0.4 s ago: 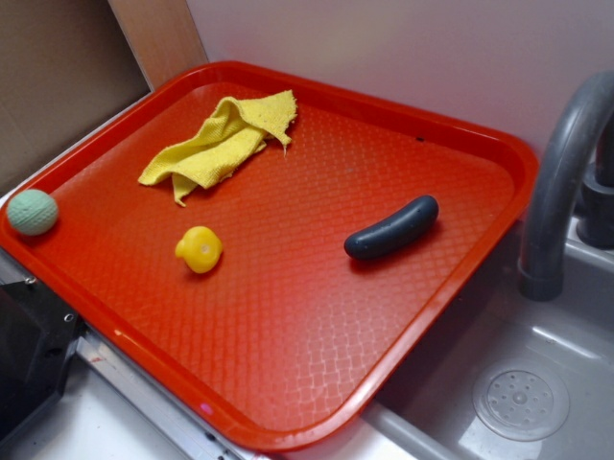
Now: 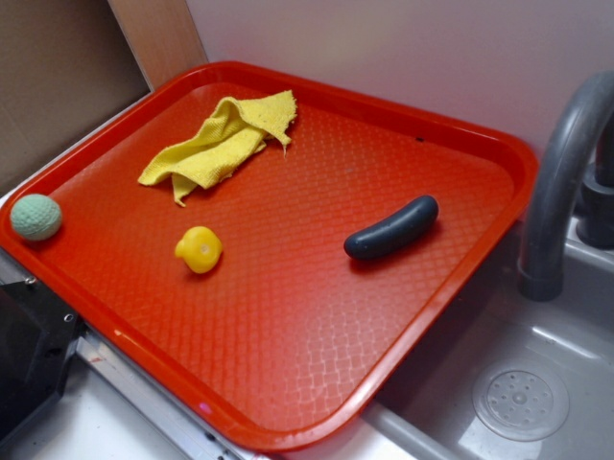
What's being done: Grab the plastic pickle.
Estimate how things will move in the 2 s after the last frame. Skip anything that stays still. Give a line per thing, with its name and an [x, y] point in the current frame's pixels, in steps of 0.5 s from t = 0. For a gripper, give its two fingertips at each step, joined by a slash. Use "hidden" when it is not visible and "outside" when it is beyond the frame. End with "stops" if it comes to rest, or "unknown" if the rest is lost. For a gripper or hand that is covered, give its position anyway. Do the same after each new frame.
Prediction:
robot's right gripper: outside [46, 45]/[100, 56] [225, 110]/[281, 131] [343, 177]/[402, 211] [381, 222]/[437, 265]

